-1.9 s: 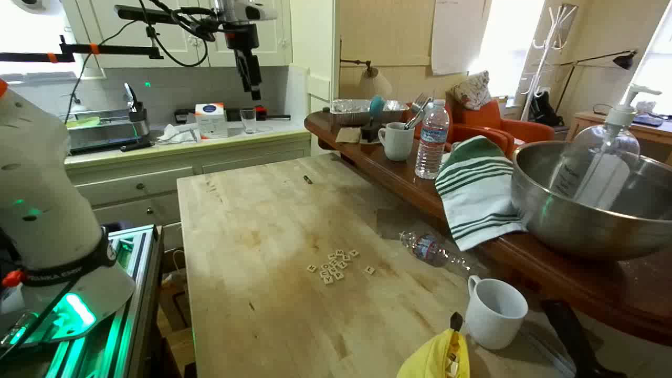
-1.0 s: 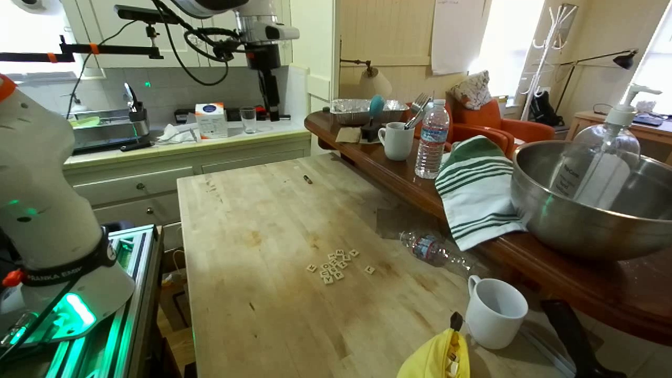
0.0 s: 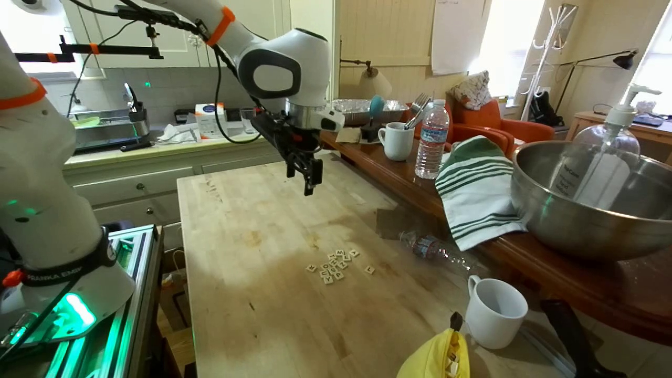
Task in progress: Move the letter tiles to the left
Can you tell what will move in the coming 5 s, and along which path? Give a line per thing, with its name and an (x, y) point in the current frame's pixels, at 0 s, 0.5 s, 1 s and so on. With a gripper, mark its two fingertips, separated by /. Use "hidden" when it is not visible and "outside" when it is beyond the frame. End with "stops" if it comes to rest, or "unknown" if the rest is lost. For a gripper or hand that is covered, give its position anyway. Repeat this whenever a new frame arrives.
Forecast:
gripper: (308, 195)/(292, 178) (317, 201)/(300, 185) (322, 209)/(303, 193) (333, 228)/(319, 218) (334, 240)/(332, 239) (337, 247)/(337, 246) (344, 250)/(343, 249) (345, 250)/(345, 250) (341, 243)/(341, 243) (339, 241)/(339, 241) (345, 228)/(345, 227)

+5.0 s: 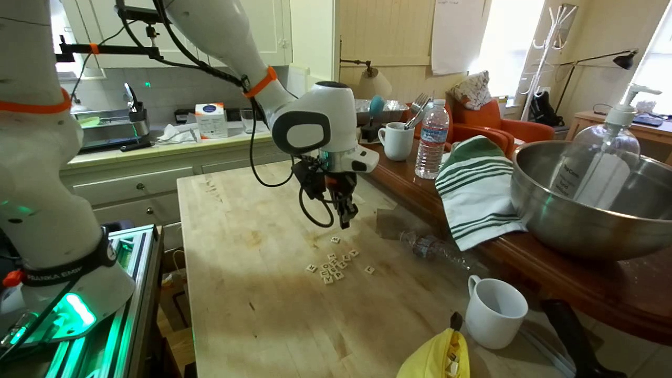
gripper: (345, 228)/(345, 227) (348, 233)/(348, 233) (346, 253)/(346, 253) (352, 260)/(352, 260) (353, 260)/(352, 260) (352, 259)/(352, 258) (352, 258)/(352, 258) (350, 255)/(350, 255) (347, 250)/(347, 250) stops

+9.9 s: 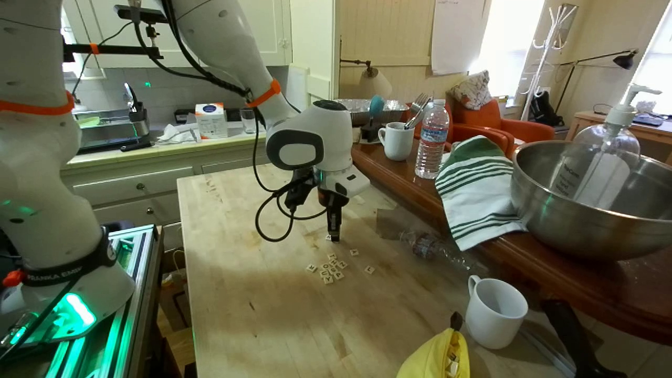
cream letter tile: (354, 253) (354, 253) (354, 253) (354, 253) (354, 253) (354, 253) (355, 253) (354, 249) (348, 243) (341, 241) (337, 240)
gripper: (336, 240)/(336, 240) (333, 239)/(333, 238) (331, 238)/(331, 238) (336, 230)/(336, 229) (344, 225)/(344, 225) (354, 243)/(354, 242) (358, 254)/(358, 254) (357, 250)/(357, 250) (350, 242)/(349, 241) (345, 240)/(345, 239) (341, 239)/(341, 239)

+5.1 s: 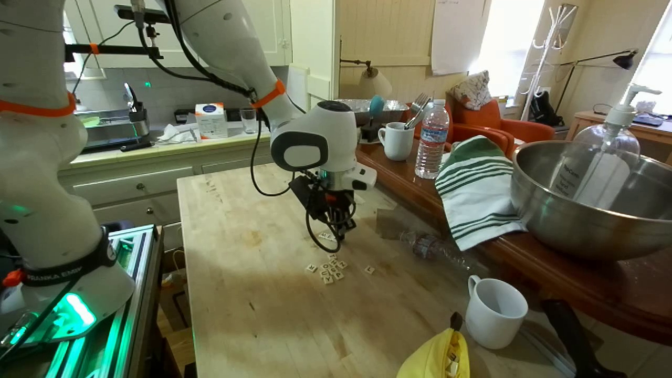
cream letter tile: (370, 270) (370, 270) (370, 270) (370, 270) (370, 270) (370, 270) (367, 266) (360, 258) (353, 249) (347, 243) (343, 242)
gripper: (340, 239)/(340, 239) (339, 239)/(339, 239) (340, 233)/(339, 233) (351, 234)/(351, 234) (368, 251)/(368, 251) (374, 264)/(374, 263) (372, 269)/(372, 269) (369, 262)/(368, 261) (356, 249)/(356, 248) (348, 243)/(348, 243) (344, 242)/(344, 241)

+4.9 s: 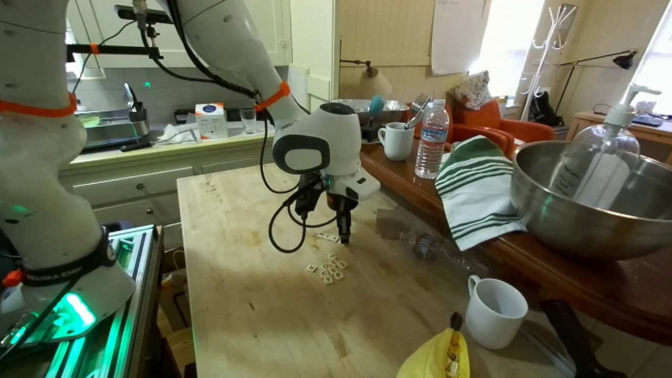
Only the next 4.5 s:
gripper: (345, 242)/(345, 242) (343, 241)/(343, 241) (342, 241)/(342, 241) (341, 240)/(341, 240) (342, 236)/(342, 236) (335, 230)/(335, 230) (334, 229)/(327, 222) (337, 228)/(315, 213) (336, 224)/(310, 210) (336, 219)/(309, 206)

